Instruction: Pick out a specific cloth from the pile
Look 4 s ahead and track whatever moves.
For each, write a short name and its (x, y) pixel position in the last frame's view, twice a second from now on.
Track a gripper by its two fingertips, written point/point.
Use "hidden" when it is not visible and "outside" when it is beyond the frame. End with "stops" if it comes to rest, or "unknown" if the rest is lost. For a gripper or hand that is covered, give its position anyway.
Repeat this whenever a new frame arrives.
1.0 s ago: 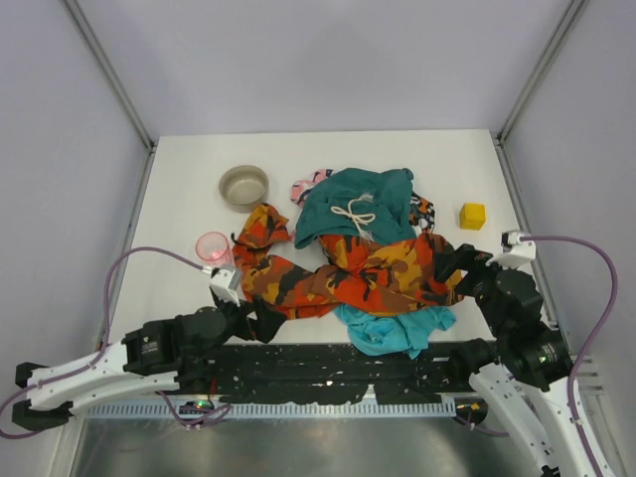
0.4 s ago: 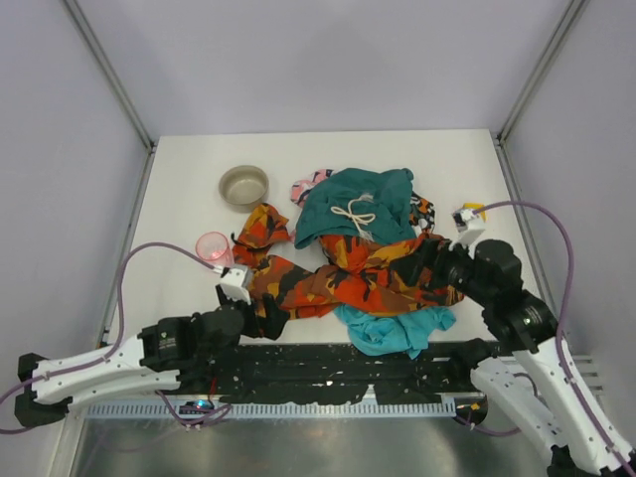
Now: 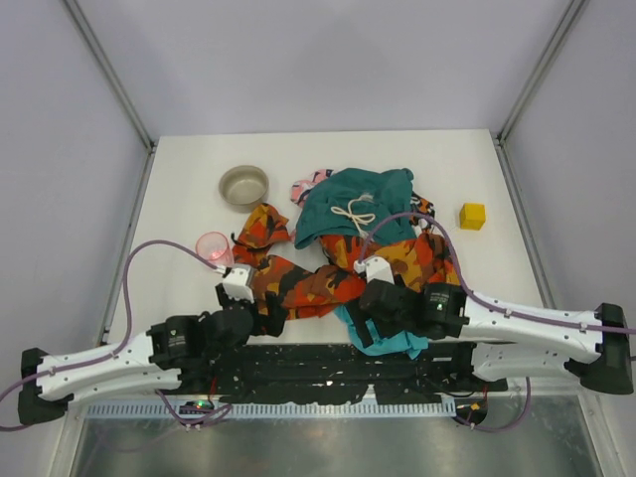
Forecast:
turquoise cloth: (394, 326) (393, 326) (387, 322) (372, 249) (412, 158) (470, 140) (446, 152) (434, 171) (436, 171)
left gripper: (220, 287)/(270, 293) (217, 288)/(266, 292) (216, 289)/(266, 292) (214, 290)/(263, 291) (228, 287)/(278, 292) (254, 275)/(305, 288) (271, 272)/(321, 286) (269, 269)/(319, 281) (261, 268)/(311, 278)
right gripper: (350, 307)/(367, 345) (366, 322)/(376, 350) (375, 304)/(381, 314) (385, 198)/(392, 203) (459, 36)/(467, 38) outside (454, 68)/(460, 64) (434, 127)/(440, 130) (445, 126)/(491, 139)

